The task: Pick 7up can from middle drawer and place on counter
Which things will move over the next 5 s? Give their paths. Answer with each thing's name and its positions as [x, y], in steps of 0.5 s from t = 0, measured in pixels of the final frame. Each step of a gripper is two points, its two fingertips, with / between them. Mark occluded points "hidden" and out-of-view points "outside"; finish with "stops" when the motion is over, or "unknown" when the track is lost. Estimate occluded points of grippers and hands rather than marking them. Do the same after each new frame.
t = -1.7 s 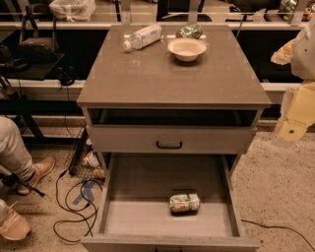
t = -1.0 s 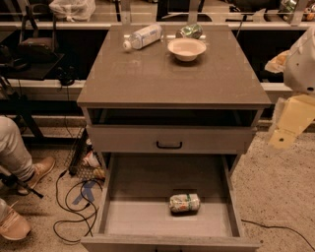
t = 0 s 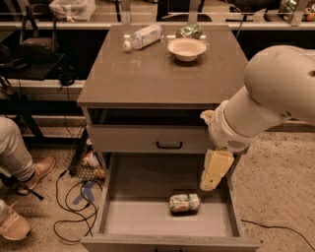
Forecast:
7up can: [185, 203] [185, 203] [185, 203] [185, 203] [185, 203] [185, 203] [185, 203] [185, 203] [186, 200] [190, 194] [202, 181]
robot gripper: [204, 189]/[201, 116] [201, 195]/[199, 127] [201, 200]/[199, 138] [202, 204]/[199, 149] [202, 208]/[199, 159] [192, 214]/[189, 166] [189, 220]/[186, 173] [185, 223]/[182, 181] [184, 216]/[183, 186] [190, 205]/[190, 183] [203, 193]/[202, 170]

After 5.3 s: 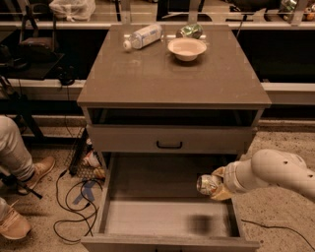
7up can: [212, 185] [225, 175] [238, 164] [259, 141] [267, 132] [274, 106] [256, 82] [235, 64] [220, 58] [207, 58] [201, 59]
robot gripper: [212, 198]/[211, 174] [226, 189]/[225, 164] [239, 179]/[238, 154] [259, 157]/[259, 129] [267, 149]/[266, 120] [275, 123]/[273, 92] [259, 99]/[254, 67] [237, 81]/[233, 49] [223, 73]/[219, 44] [210, 72]/[206, 45] [204, 72]/[201, 46]

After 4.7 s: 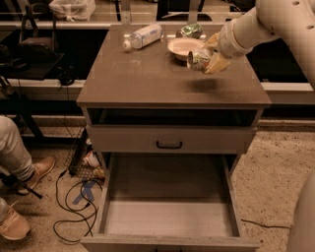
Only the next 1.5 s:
7up can: [203, 60] [200, 58] [197, 60] [195, 62]
robot gripper: [206, 73]/[203, 46] [202, 72]/[199, 45] [206, 79]/[202, 36] [211, 86]/[206, 26]

